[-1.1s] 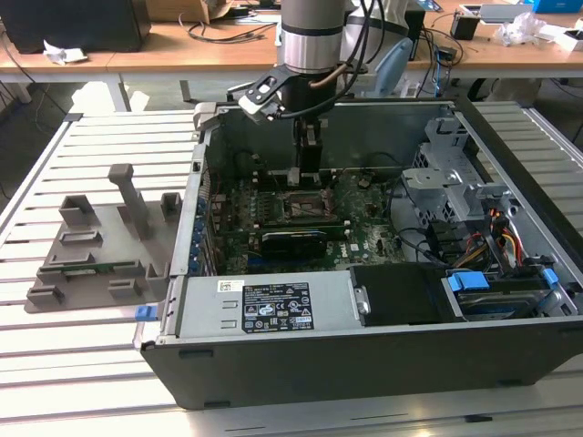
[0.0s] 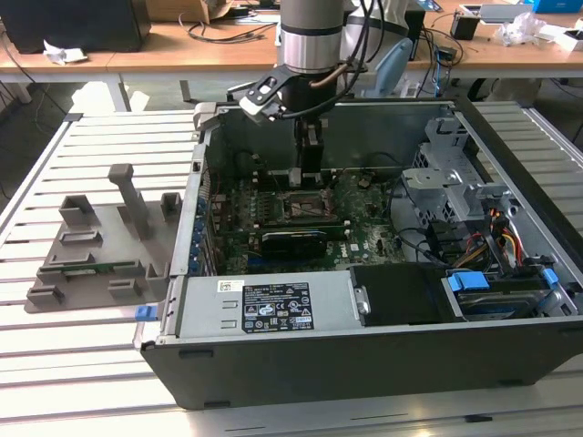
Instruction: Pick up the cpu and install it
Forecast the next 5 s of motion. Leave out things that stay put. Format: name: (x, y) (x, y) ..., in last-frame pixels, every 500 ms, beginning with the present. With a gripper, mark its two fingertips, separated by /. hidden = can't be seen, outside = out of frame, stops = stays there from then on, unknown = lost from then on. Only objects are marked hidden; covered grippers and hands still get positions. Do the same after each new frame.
square silver CPU: (303, 177) (303, 177) (303, 178) (303, 179) (303, 181) (303, 182) (303, 184) (303, 186) (304, 190) (305, 195) (305, 198)
gripper: (311, 188)/(308, 172) (313, 188)/(308, 172) (313, 189)/(308, 172) (312, 190)/(308, 174) (312, 191)/(308, 175) (312, 193)/(308, 177) (312, 194)/(307, 178) (312, 197)/(307, 181) (312, 200)/(308, 184) (312, 206)/(309, 190) (312, 209)/(308, 193)

